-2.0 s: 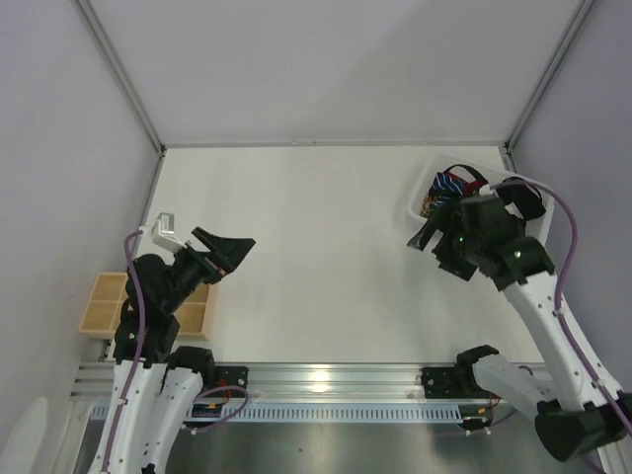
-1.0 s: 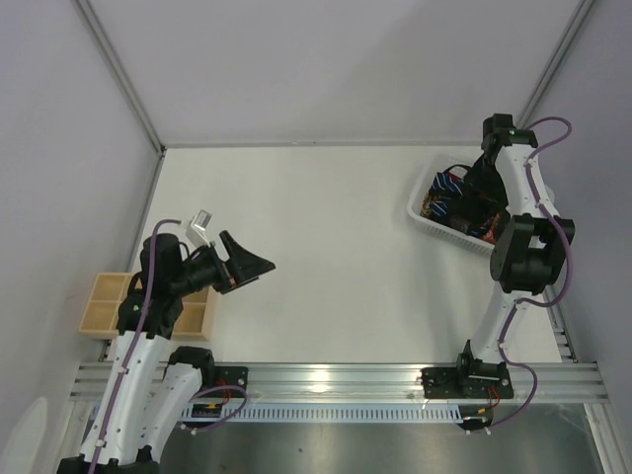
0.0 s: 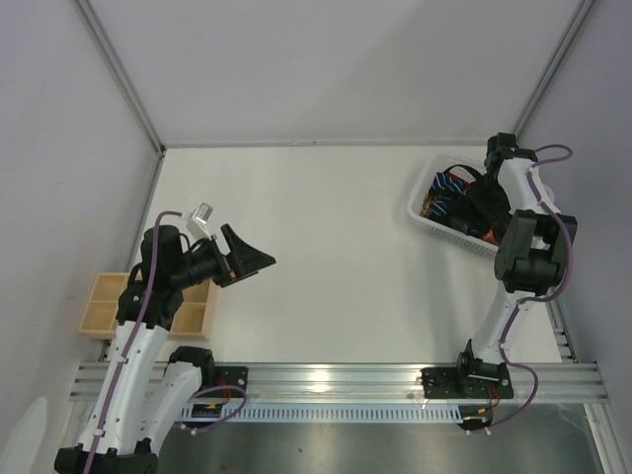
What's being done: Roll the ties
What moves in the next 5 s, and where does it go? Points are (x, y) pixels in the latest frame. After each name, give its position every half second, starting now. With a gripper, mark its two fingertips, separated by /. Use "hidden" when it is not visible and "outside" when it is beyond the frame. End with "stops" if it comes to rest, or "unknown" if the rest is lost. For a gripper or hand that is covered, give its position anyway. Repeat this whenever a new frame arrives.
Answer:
black tie: (470, 209) (470, 209) (443, 202) (406, 191) (369, 181) (362, 236) (367, 283) (369, 299) (360, 294) (350, 286) (334, 271)
robot's left gripper: (257, 268)/(273, 258) (257, 268)/(273, 258) (257, 268)/(273, 259) (255, 260)/(272, 251) (247, 257)/(265, 249) (246, 261)/(261, 255) (265, 286)/(279, 273) (265, 291)/(280, 279) (264, 301)/(278, 291) (265, 303)/(279, 292) (271, 286)/(281, 275)
robot's right gripper: (469, 210)/(484, 225) (466, 207)/(482, 224) (471, 211)/(476, 218) (481, 145)/(481, 145) (358, 94)/(358, 94) (378, 297)/(378, 297) (395, 347)/(418, 349) (330, 253)/(356, 255) (323, 249)/(343, 248) (326, 250)/(328, 250) (302, 208)/(302, 209)

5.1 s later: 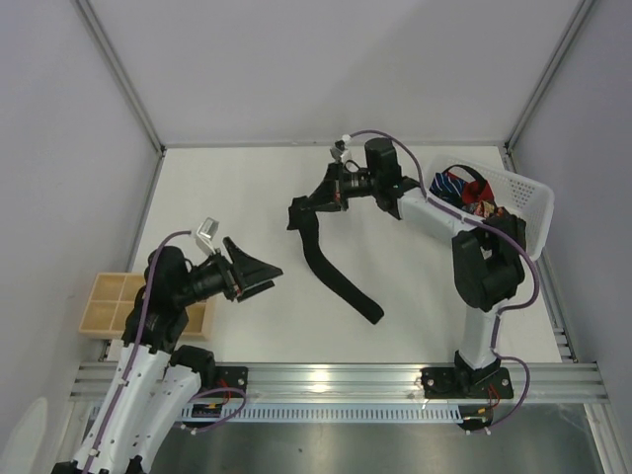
black tie: (329, 267) (320, 280) (319, 284) (319, 291) (315, 288) (307, 286) (299, 288) (294, 289) (294, 290) (295, 291) (320, 278)
robot's left gripper: (273, 281)/(282, 269) (281, 265)/(278, 242) (283, 264)/(276, 236) (286, 258)/(281, 235) (286, 222)/(286, 222) (252, 219)/(252, 219) (244, 229)/(244, 229) (243, 229)/(243, 229) (241, 229)/(241, 229) (241, 231)/(241, 231) (239, 245)/(250, 237)
robot's right gripper: (302, 209)/(302, 209) (292, 237)/(292, 237) (288, 248)/(288, 248) (282, 262)/(282, 262) (290, 267)/(290, 268) (277, 251)/(290, 256) (350, 294)/(350, 294) (353, 291)/(353, 291) (353, 293)/(353, 293) (359, 302)/(359, 302) (413, 301)/(413, 301)

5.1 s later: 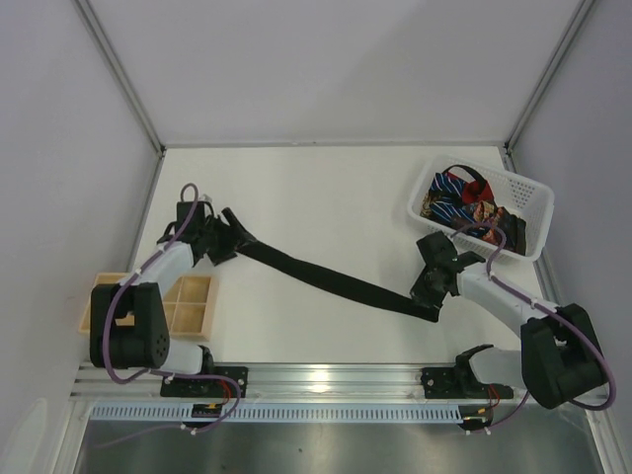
robot's left gripper: (236, 253)/(254, 240) (238, 251)/(245, 245) (228, 223)/(238, 217) (215, 240)/(224, 233) (216, 238)/(222, 234) (220, 237)/(220, 237) (221, 224)/(221, 224) (220, 234)/(226, 230) (232, 234)/(244, 226) (260, 244)/(266, 240) (267, 246)/(270, 244)
robot's right gripper: (415, 301)/(415, 301) (404, 278)/(409, 280) (406, 288)/(412, 291) (402, 287)/(409, 290) (401, 288)/(408, 292) (400, 288)/(407, 292) (398, 288)/(405, 292) (399, 289)/(406, 293) (425, 310)/(428, 312) (433, 311)/(435, 312) (435, 316)/(437, 318)

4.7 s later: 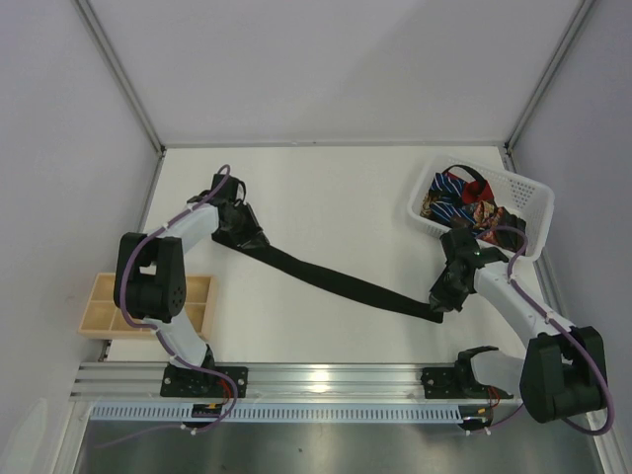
black tie: (327, 277) (326, 277) (326, 277) (311, 267) (300, 262) (300, 262) (299, 262) (297, 264) stops
robot's left gripper: (264, 245)/(268, 242) (267, 247)/(269, 245) (269, 254)/(269, 254) (248, 243)/(248, 243) (244, 239)/(248, 236) (323, 248)/(324, 247) (307, 269)/(307, 269) (313, 286)/(313, 286) stops
robot's right gripper: (433, 306)/(435, 308) (434, 316)/(436, 317) (430, 312)/(432, 313) (411, 293)/(414, 294) (406, 293)/(408, 294) (410, 285)/(412, 287) (366, 244)/(369, 245) (339, 249)/(342, 249) (333, 262)/(336, 262) (332, 270)/(335, 270) (346, 240)/(349, 241)

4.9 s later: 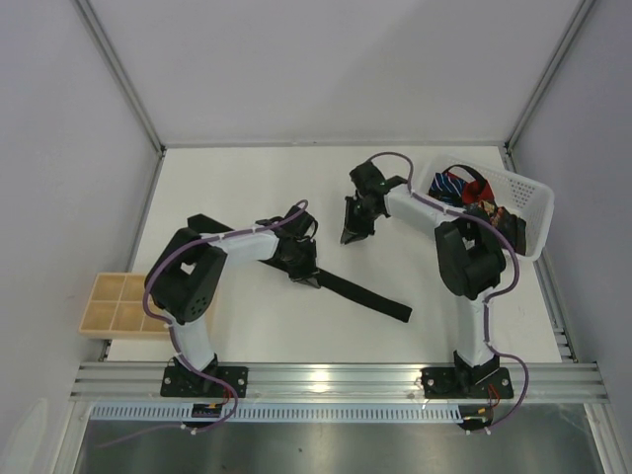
black tie: (293, 267) (293, 267) (293, 267) (294, 267) (295, 267) (295, 267) (303, 267) (317, 268) (328, 268) stops
robot's left gripper: (319, 286)/(319, 286) (339, 280)/(339, 280) (369, 295)/(369, 295) (367, 293)/(367, 293) (300, 248)/(300, 248) (251, 238)/(251, 238) (241, 242)/(241, 242) (256, 230)/(256, 230) (319, 211)/(319, 211) (290, 191)/(302, 185) (271, 228)/(282, 223)
robot's right gripper: (342, 242)/(345, 243) (383, 287)/(387, 288) (400, 319)/(402, 319) (395, 301)/(397, 302) (376, 286)/(378, 286) (345, 283)/(350, 283) (337, 282)/(342, 283) (338, 286)/(343, 287) (325, 299)/(330, 299) (325, 263)/(331, 264) (321, 202)/(329, 202)

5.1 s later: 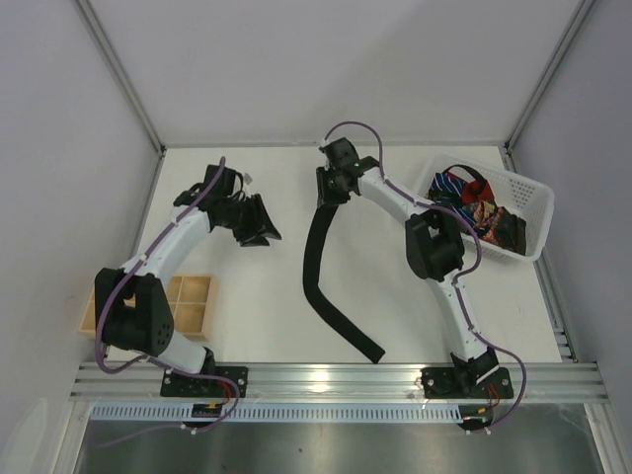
black tie: (327, 266) (332, 268) (343, 252) (354, 235) (347, 243) (338, 235) (338, 235) (336, 231) (332, 226) (328, 220) (330, 217)
robot's left gripper: (269, 242)/(280, 237) (277, 250)/(287, 245) (338, 285)/(347, 283) (352, 302)/(352, 302) (316, 312)/(316, 312) (278, 279)/(287, 278) (271, 323)/(281, 318) (266, 307)/(275, 301) (259, 300)/(268, 294) (243, 290)/(255, 281) (244, 286)/(255, 277)
robot's right gripper: (320, 206)/(328, 205) (330, 204)/(338, 203) (366, 179)/(382, 179) (363, 161)/(378, 163) (350, 214)/(364, 215) (314, 246)/(323, 245) (307, 278)/(313, 277) (290, 267)/(295, 266) (301, 264)/(307, 262) (286, 249)/(293, 247) (334, 186)/(345, 186)

